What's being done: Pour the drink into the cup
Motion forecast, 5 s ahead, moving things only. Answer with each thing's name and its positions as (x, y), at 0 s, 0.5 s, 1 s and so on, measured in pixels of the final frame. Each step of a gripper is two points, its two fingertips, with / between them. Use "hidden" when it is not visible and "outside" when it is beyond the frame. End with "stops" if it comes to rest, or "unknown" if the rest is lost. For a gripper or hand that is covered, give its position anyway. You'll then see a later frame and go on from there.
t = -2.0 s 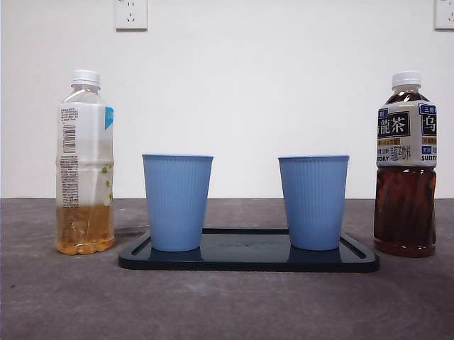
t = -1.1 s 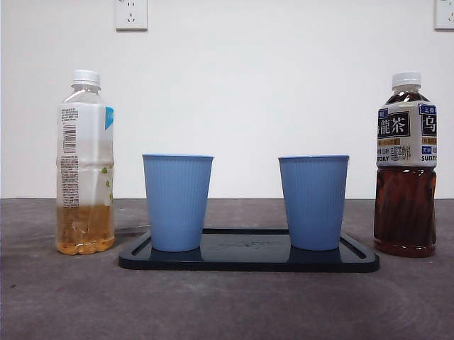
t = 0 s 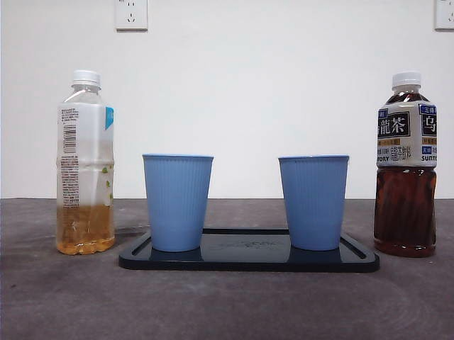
dark oolong tea bottle: (406, 169) (406, 169) (406, 169) (406, 169) (409, 169) (417, 168) (431, 88) (429, 83) (422, 92) (418, 97) (417, 98)
right gripper: outside (439, 86)/(453, 107) (402, 140)/(453, 156) (379, 153)/(439, 168) (380, 158)/(428, 170) (393, 157)/(422, 167) (404, 87)/(429, 92) (416, 99)/(429, 93) (413, 114)/(422, 103) (410, 121)/(418, 108) (409, 123)/(417, 109)

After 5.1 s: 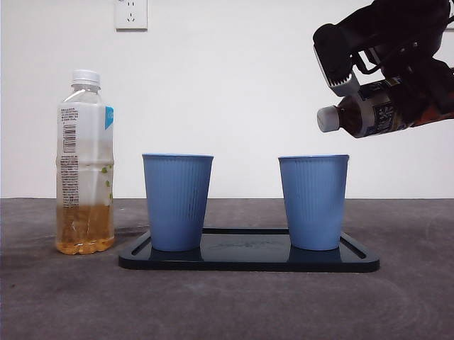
dark oolong tea bottle: (417, 98) (403, 87) (403, 104) (389, 150) (385, 169) (397, 169) stops
white-label bottle of yellow drink: (85, 166) (85, 166) (85, 166) (85, 166) (85, 166) (85, 166) (85, 166) (85, 166) (85, 166) (80, 166) (64, 155)
left gripper: outside outside outside outside outside outside outside (99, 149)/(43, 169) (116, 186)/(64, 198) (112, 191)/(66, 200) (87, 182)/(51, 185)
right gripper: (409, 123)/(416, 109) (382, 93)/(402, 88) (378, 102)/(408, 103) (364, 145)/(398, 145) (357, 161)/(397, 162) (357, 165)/(417, 168) (381, 132)/(435, 141) (409, 94)/(452, 109) (401, 32)/(453, 67) stops

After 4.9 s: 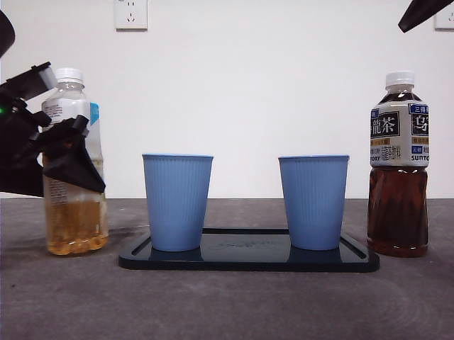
white-label bottle of yellow drink: (74, 166) (41, 129) (48, 71) (55, 98) (55, 117) (55, 123) (61, 120) (70, 49) (66, 90) (81, 146) (84, 159)
left gripper: (104, 190)/(64, 195) (48, 163)/(21, 159) (37, 104)/(24, 100) (35, 126)/(32, 113) (33, 142)/(31, 127) (32, 147)/(31, 132) (41, 145)/(38, 130) (88, 78)/(54, 72) (95, 122)/(56, 122) (108, 174)/(70, 176) (112, 187)/(73, 188)
right gripper: (402, 29)/(453, 67) (403, 31)/(453, 71) (401, 27)/(450, 76) (397, 3)/(432, 74) (379, 0)/(405, 57) (379, 0)/(404, 56) (379, 0)/(404, 56) (384, 0)/(411, 66) (386, 0)/(415, 69) (388, 0)/(417, 71) (389, 0)/(418, 72)

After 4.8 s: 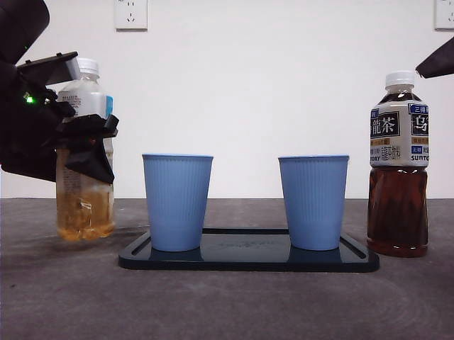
white-label bottle of yellow drink: (85, 154) (83, 164) stops
left gripper: (112, 182)/(75, 183) (112, 192)/(72, 194) (114, 188)/(54, 192) (83, 136)/(10, 147) outside outside outside outside outside outside outside
right gripper: (388, 0)/(417, 72) (389, 0)/(419, 73) (390, 0)/(420, 74) (387, 13)/(429, 77) (376, 8)/(412, 75) (365, 0)/(393, 72) stops

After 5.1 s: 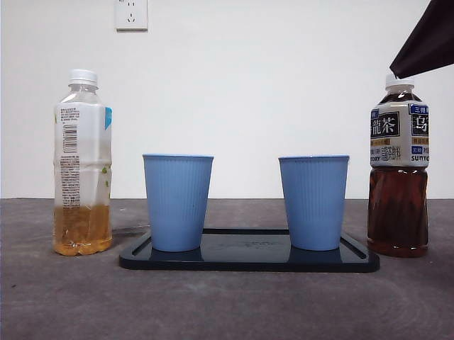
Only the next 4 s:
right gripper: (365, 0)/(393, 72) (366, 0)/(394, 71) (416, 0)/(440, 27) outside outside outside outside outside outside

